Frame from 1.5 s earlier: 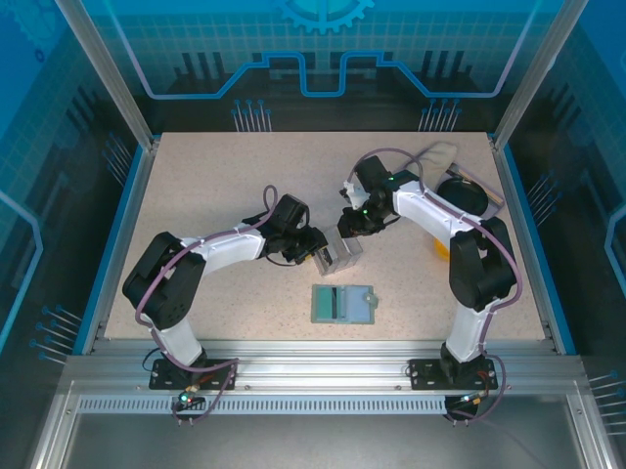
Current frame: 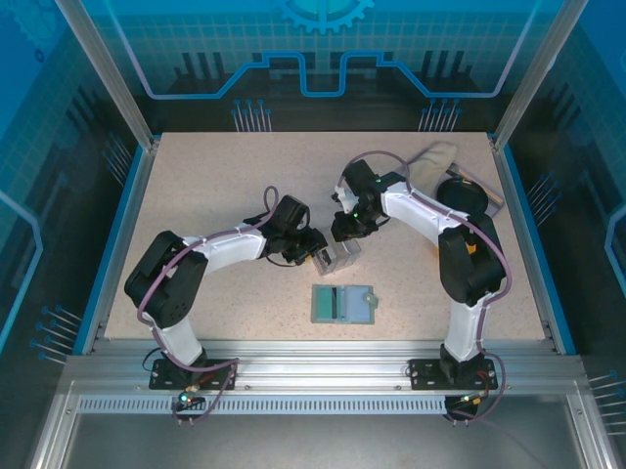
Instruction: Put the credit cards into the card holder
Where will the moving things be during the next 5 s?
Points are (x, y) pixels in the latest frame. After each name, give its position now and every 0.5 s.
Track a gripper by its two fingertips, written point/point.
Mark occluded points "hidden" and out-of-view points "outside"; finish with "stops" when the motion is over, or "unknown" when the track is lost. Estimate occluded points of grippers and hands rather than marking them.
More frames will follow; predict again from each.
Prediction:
white patterned credit card: (341, 248) (341, 248) (341, 248) (341, 248) (341, 248) (341, 247) (342, 239) (344, 224) (339, 209) stops
robot's left gripper: (313, 255)/(323, 248) (313, 255)/(323, 248) (313, 255)/(323, 248) (313, 255)/(323, 248) (313, 255)/(323, 248) (313, 255)/(323, 248) (313, 255)/(323, 248) (306, 247)/(322, 235) (322, 220)/(333, 207) (331, 210)/(332, 207) (329, 212)/(331, 209)
robot's right gripper: (337, 240)/(343, 238) (338, 240)/(348, 237) (335, 243)/(345, 240) (335, 242)/(343, 239) (335, 241)/(342, 239) (337, 239)/(342, 238) (345, 230)/(346, 230) (353, 215)/(353, 215) (340, 206)/(340, 206) stops

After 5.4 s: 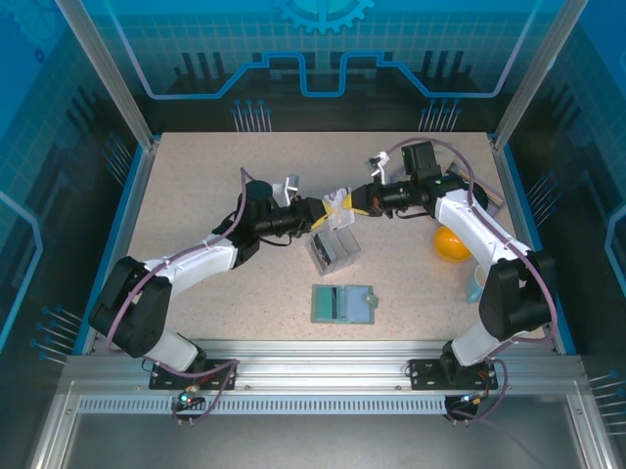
robot's left gripper: (328, 213)/(330, 210) (328, 213)/(328, 213) (317, 225)/(324, 216) (325, 213)/(333, 200) (331, 208)/(334, 202) (331, 207)/(334, 203) (331, 208)/(333, 205) (331, 208)/(331, 207) (330, 209)/(330, 209) (328, 208)/(328, 208) (318, 219)/(320, 217)
robot's right gripper: (345, 206)/(345, 206) (347, 204)/(347, 204) (347, 203)/(347, 203) (345, 197)/(345, 197) (346, 193)/(346, 193) (346, 193)/(346, 194) (346, 194)/(347, 195) (349, 196)/(350, 197) stops

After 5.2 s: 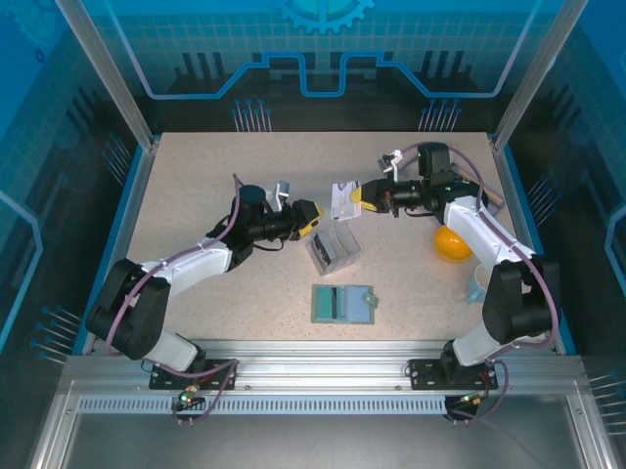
white patterned credit card: (345, 200) (345, 201) (345, 200) (344, 199) (344, 199) (340, 198) (332, 200) (323, 210) (315, 214) stops
pale pink credit card: (347, 201) (347, 202) (348, 202) (348, 201) (348, 201) (350, 202) (352, 206) (349, 221) (344, 238) (343, 242) (341, 245)
robot's left gripper: (316, 221)/(322, 213) (329, 212)/(336, 200) (338, 207)/(338, 207) (337, 206)/(337, 205) (336, 207)/(337, 205) (334, 207)/(334, 205) (326, 203)/(326, 203) (314, 215)/(314, 214) (308, 219)/(308, 219) stops
robot's right gripper: (353, 199)/(353, 199) (352, 199)/(352, 200) (352, 198)/(353, 199) (352, 198)/(353, 199) (353, 198)/(353, 199) (353, 200)/(354, 201) (357, 201)/(357, 202) (348, 223)/(348, 223) (344, 233)/(344, 233) (341, 240)/(343, 240) (340, 242)/(344, 241)

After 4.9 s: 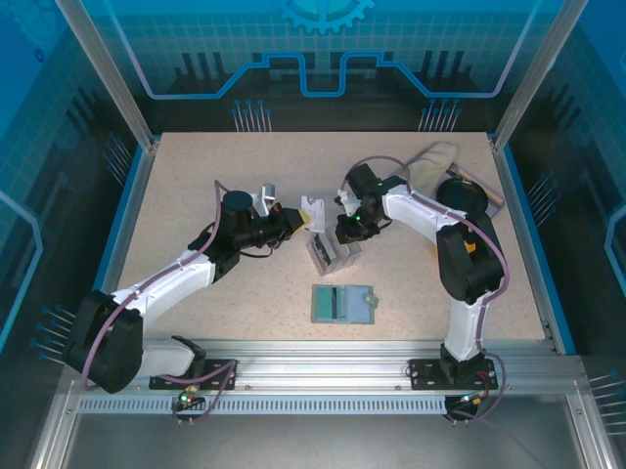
white patterned credit card: (313, 214) (313, 214) (313, 215) (315, 214) (323, 209) (326, 207) stops
pale credit card with black stripe: hidden hidden hidden hidden hidden hidden hidden (332, 205) (335, 206) (338, 206) (345, 210)
robot's left gripper: (307, 219)/(307, 219) (307, 219)/(307, 219) (306, 220)/(306, 220) (308, 219)/(308, 219) (317, 214)/(317, 213) (322, 212)/(324, 208) (321, 215)/(323, 211) (320, 214)/(322, 210) (320, 212)/(321, 211) stops
robot's right gripper: (341, 242)/(344, 241) (341, 240)/(342, 240) (341, 239)/(344, 238) (349, 215)/(361, 217) (332, 204)/(341, 211) (327, 200)/(329, 204) (329, 202)/(330, 204) (331, 202)/(333, 203) (336, 202)/(337, 204) (340, 202)/(341, 204) (345, 206)/(345, 207)

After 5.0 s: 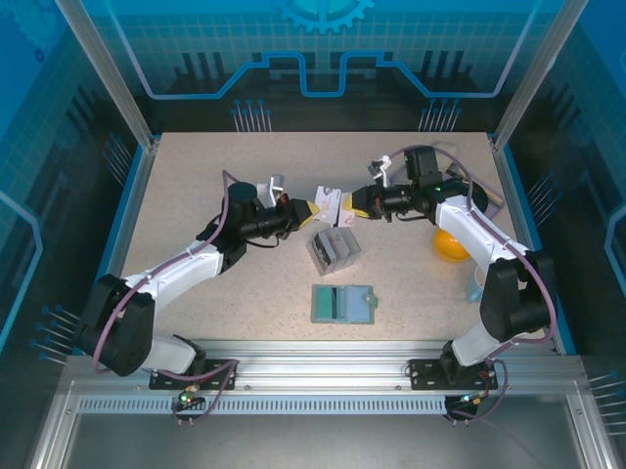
white patterned credit card: (327, 204) (323, 212) (322, 214) hidden hidden hidden hidden hidden hidden hidden (339, 245)
pale credit card with black stripe: (345, 210) (352, 218) (360, 222) (370, 223) (380, 225) (383, 226) (383, 230) (382, 233) (381, 237) (369, 242) (344, 240)
robot's left gripper: (316, 210)/(316, 210) (313, 216)/(313, 216) (313, 218)/(313, 217) (334, 225)/(334, 225) (334, 239)/(334, 239) (330, 242)/(330, 242) (334, 243)/(334, 243) (336, 246)/(338, 246) (345, 247)/(356, 244) (304, 246)/(317, 239) (293, 257)/(307, 248)
robot's right gripper: (345, 207)/(345, 207) (353, 215)/(353, 216) (360, 219)/(361, 219) (375, 216)/(376, 216) (382, 223)/(383, 223) (382, 223)/(383, 223) (382, 226)/(383, 226) (381, 231)/(383, 231) (382, 232)/(385, 232) (360, 246)/(361, 246) (338, 235)/(339, 235)

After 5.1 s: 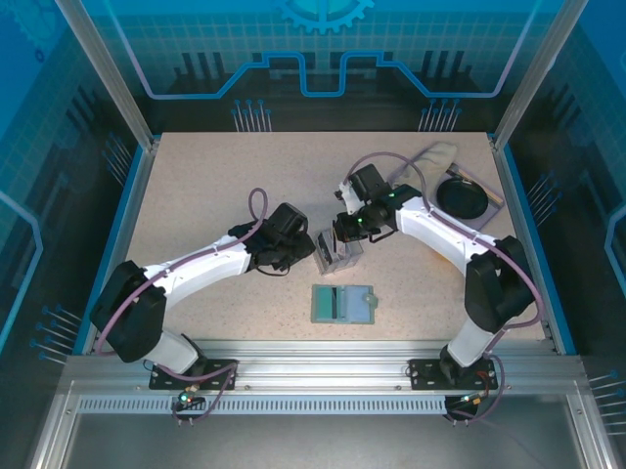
pale credit card with black stripe: (339, 239) (346, 241) (357, 271) (353, 272) (346, 264) (344, 268) (338, 292) (341, 298) (346, 301) (350, 302) (357, 304)
robot's left gripper: (293, 257)/(307, 248) (294, 257)/(308, 248) (296, 277)/(311, 269) (330, 268)/(340, 259) (342, 260)/(344, 258) (336, 262)/(336, 262) (331, 287)/(331, 287) (334, 295)/(334, 295) (339, 297)/(339, 297) (342, 301)/(342, 301) (352, 300)/(352, 300)
robot's right gripper: (339, 235)/(340, 235) (345, 235)/(346, 234) (360, 261)/(361, 261) (352, 270)/(353, 270) (351, 260)/(351, 260) (358, 264)/(370, 268) (361, 297)/(385, 298) (369, 299)/(383, 299) stops

